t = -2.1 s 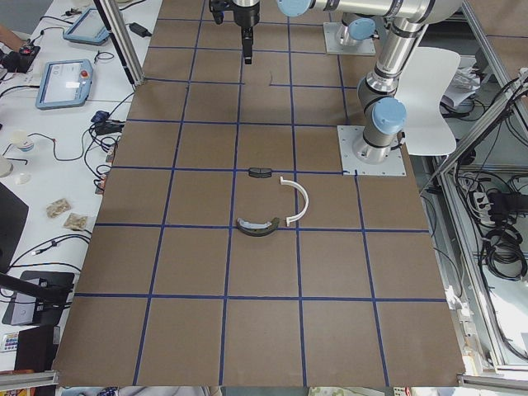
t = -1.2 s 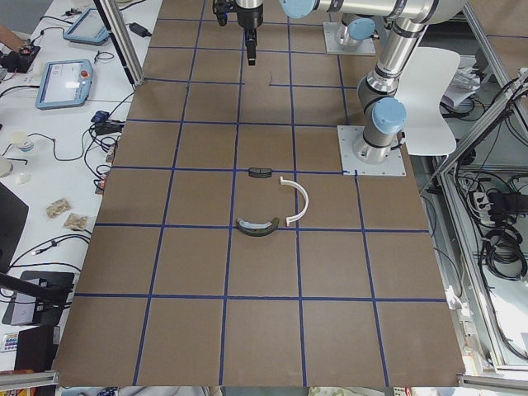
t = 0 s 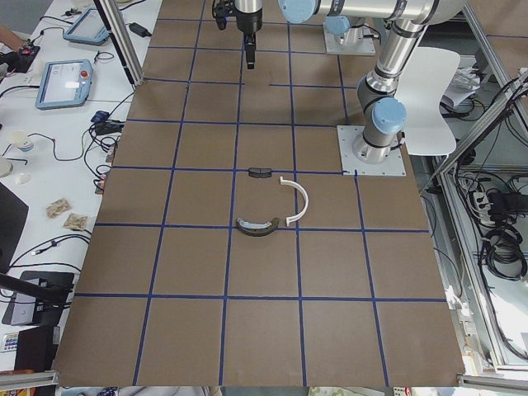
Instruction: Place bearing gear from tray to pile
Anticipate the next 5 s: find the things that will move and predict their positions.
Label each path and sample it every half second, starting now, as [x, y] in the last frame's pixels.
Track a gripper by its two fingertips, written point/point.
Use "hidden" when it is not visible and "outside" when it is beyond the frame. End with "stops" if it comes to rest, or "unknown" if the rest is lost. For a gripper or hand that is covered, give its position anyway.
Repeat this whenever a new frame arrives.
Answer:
robot's right gripper: outside outside outside outside outside outside outside outside [230, 9]/[229, 7] [235, 51]/[235, 48] [245, 80]/[245, 77]

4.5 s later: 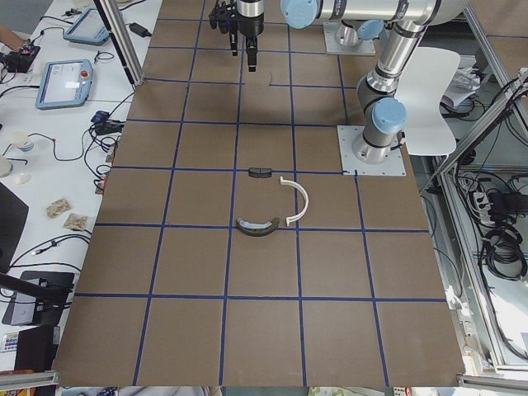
robot's left gripper: [252, 71]/[251, 54] [252, 72]/[252, 54] [252, 72]/[252, 54] [253, 75]/[252, 57] [244, 67]/[241, 49] [242, 72]/[239, 57] [244, 83]/[241, 70] [246, 86]/[243, 74] [248, 85]/[246, 74] [247, 84]/[245, 78] [246, 84]/[245, 80]
robot's right gripper: [235, 53]/[235, 50] [245, 80]/[245, 77] [237, 67]/[238, 58] [229, 16]/[228, 6] outside outside outside outside outside outside outside

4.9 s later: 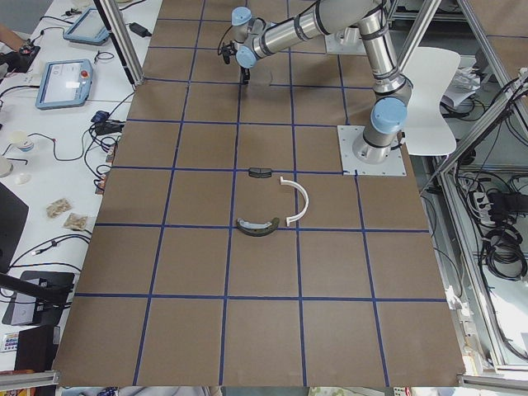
small black bearing gear: [244, 81] [239, 86] [234, 93] [236, 126] [240, 150] [247, 172] [253, 193] stops
robot's left gripper: [246, 84]/[245, 80] [244, 83]/[243, 80] [234, 98]/[234, 95] [235, 129]/[236, 125] [251, 169]/[252, 164] [255, 189]/[255, 184] [246, 195]/[249, 180] [225, 143]/[228, 122] [232, 99]/[233, 81] [242, 97]/[240, 81] [242, 93]/[240, 78]
robot's right gripper: outside outside outside [228, 40]/[229, 38] [236, 78]/[237, 75] [238, 84]/[240, 79] [230, 42]/[232, 30] outside outside stops

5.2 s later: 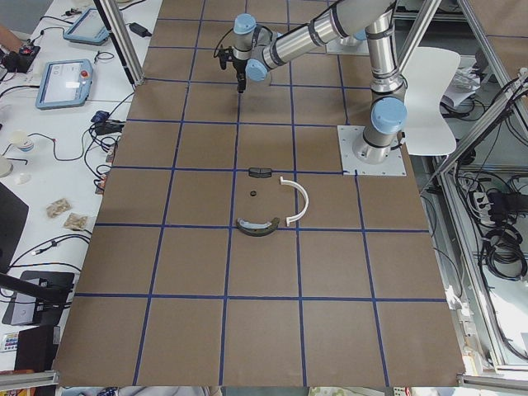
small black bearing gear: hidden hidden hidden [239, 87] [240, 85] [241, 106] [243, 141] [246, 173] [249, 183] [253, 194] [255, 200]
robot's left gripper: [241, 93]/[239, 78] [241, 95]/[239, 83] [240, 93]/[239, 84] [241, 93]/[240, 86] [244, 89]/[243, 86] [235, 89]/[235, 85] [231, 132]/[232, 128] [251, 179]/[252, 174] [263, 200]/[263, 195] stops

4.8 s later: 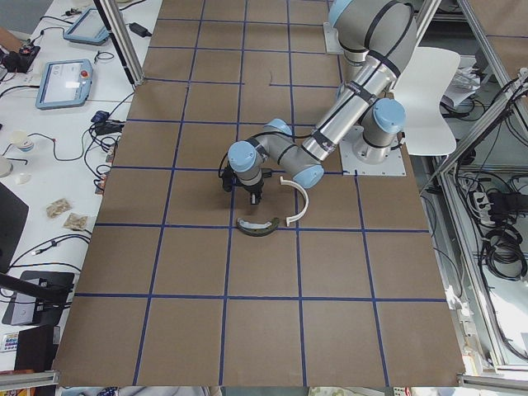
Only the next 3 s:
robot's left gripper: [260, 198]/[260, 193] [258, 200]/[259, 195] [257, 202]/[257, 193] [245, 175]/[246, 163] [241, 119]/[240, 107] [247, 78]/[246, 64] [255, 62]/[255, 48]

